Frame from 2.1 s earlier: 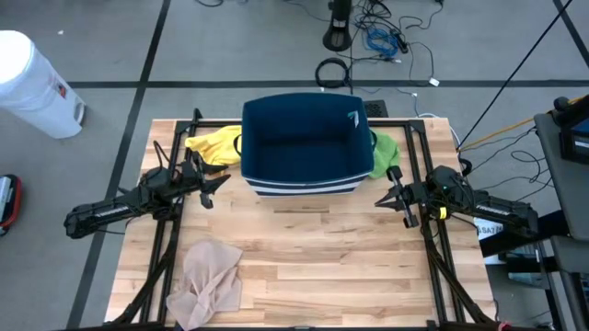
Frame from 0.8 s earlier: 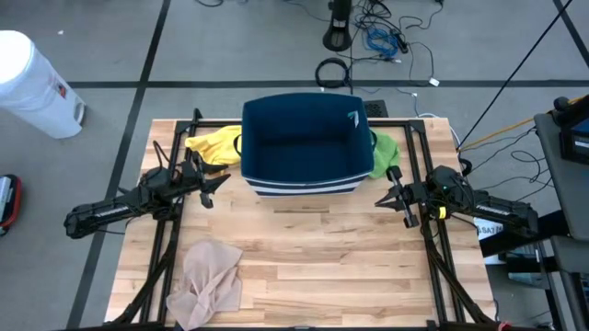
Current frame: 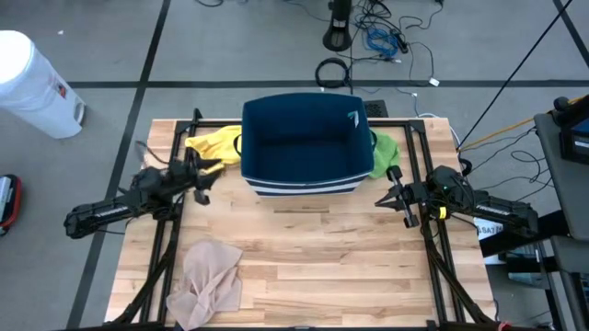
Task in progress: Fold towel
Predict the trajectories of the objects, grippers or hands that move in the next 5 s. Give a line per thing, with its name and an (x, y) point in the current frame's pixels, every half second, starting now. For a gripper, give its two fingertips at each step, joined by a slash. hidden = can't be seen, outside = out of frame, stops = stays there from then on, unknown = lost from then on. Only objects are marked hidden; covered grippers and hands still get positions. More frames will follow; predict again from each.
robot's left gripper: (223, 160)/(225, 169) (144, 143)/(145, 157) (224, 155)/(225, 165) (247, 169)/(247, 179) (226, 143)/(225, 155) (248, 180)/(249, 189) (225, 157)/(224, 170) (259, 169)/(258, 180) (248, 211)/(247, 220) (241, 247)/(240, 256) (241, 251)/(242, 260)

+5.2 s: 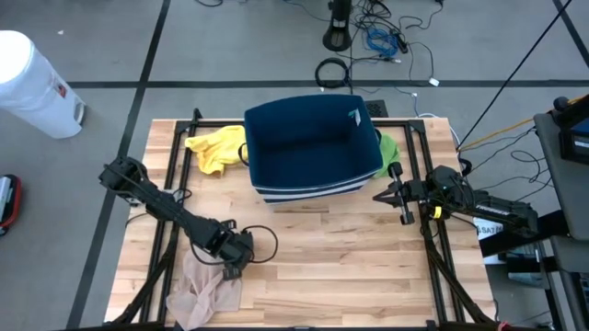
pink towel: (206, 283) (206, 283) (220, 274) (248, 258) (263, 251) (272, 247) stops
blue striped fabric bin: (312, 148) (312, 148) (312, 148) (311, 146) (309, 142) (307, 140) (307, 140) (303, 141) (286, 143) (285, 143) (287, 131)
robot's left gripper: (240, 250)/(241, 259) (238, 250)/(239, 256) (269, 244)/(269, 244) (302, 218)/(302, 218) (307, 213)/(306, 221) (302, 228)/(299, 239) (291, 241)/(287, 251) (290, 240)/(287, 250) (285, 244)/(282, 255) (287, 235)/(285, 246) (287, 235)/(285, 246)
robot's right gripper: (373, 198)/(372, 198) (373, 198)/(372, 198) (373, 198)/(372, 198) (372, 198)/(372, 198) (372, 199)/(372, 198) (368, 210)/(366, 201) (364, 211)/(360, 199) (348, 215)/(344, 203) (332, 237)/(326, 226) (326, 216)/(325, 205) (329, 188)/(333, 178)

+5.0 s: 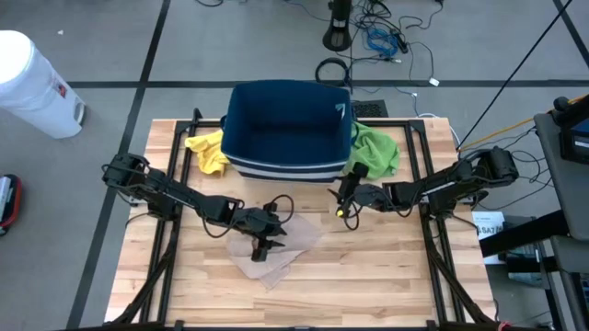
pink towel: (272, 247) (272, 247) (272, 247) (272, 247) (272, 247) (277, 247) (292, 245) (306, 242) (309, 241) (312, 240) (313, 238)
robot's left gripper: (287, 235)/(285, 246) (286, 238)/(284, 249) (285, 242)/(283, 253) (284, 247)/(281, 258) (283, 248)/(280, 259) (283, 249)/(280, 260) (284, 253)/(280, 264) (292, 243)/(288, 254) (292, 247)/(288, 257) (289, 245)/(286, 255) (290, 241)/(288, 250)
robot's right gripper: (329, 188)/(333, 178) (335, 202)/(339, 191) (325, 249)/(322, 237) (311, 248)/(310, 236) (312, 246)/(312, 245) (312, 240)/(312, 239) (327, 219)/(327, 219) (333, 209)/(333, 209) (333, 208)/(333, 208) (341, 199)/(341, 199) (351, 194)/(351, 194)

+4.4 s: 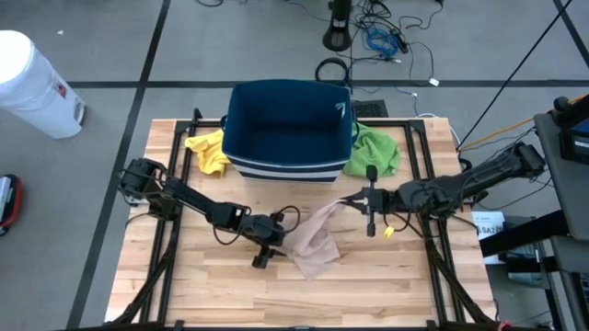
pink towel: (312, 240) (313, 238) (314, 237) (316, 235) (316, 235) (316, 236) (308, 236) (314, 233) (323, 230) (327, 221) (317, 223)
robot's left gripper: (290, 246)/(286, 256) (290, 242)/(287, 252) (291, 237)/(289, 245) (284, 232)/(282, 240) (283, 226)/(282, 233) (283, 227)/(283, 227) (271, 223)/(271, 223) (250, 234)/(250, 234) (253, 217)/(253, 217) (253, 200)/(253, 200) (245, 217)/(245, 217)
robot's right gripper: (338, 200)/(338, 200) (349, 194)/(349, 194) (354, 194)/(354, 194) (354, 194)/(354, 194) (354, 195)/(354, 195) (355, 197)/(355, 197) (371, 208)/(371, 208) (401, 222)/(401, 222) (405, 209)/(405, 209) (408, 190)/(408, 190) (406, 208)/(406, 208)

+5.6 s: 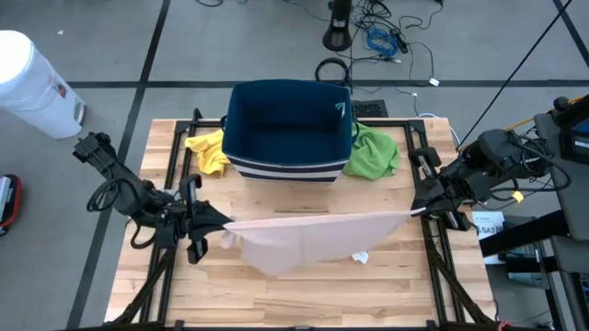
robot's left gripper: (231, 225)/(231, 225) (264, 191)/(264, 193) (274, 184)/(275, 192) (278, 230)/(275, 239) (277, 262)/(274, 270) (276, 268)/(273, 276) (275, 268)/(272, 276) (274, 267)/(271, 275) (266, 270)/(262, 278) (265, 270)/(261, 277) (274, 270)/(271, 277)
robot's right gripper: (416, 216)/(416, 216) (375, 186)/(375, 184) (374, 183)/(374, 172) (362, 220)/(359, 208) (349, 224)/(347, 212) (346, 241)/(343, 230) (340, 236)/(339, 232) (346, 206)/(346, 206) (349, 181)/(349, 181) (353, 194)/(355, 184) (361, 249)/(357, 237)

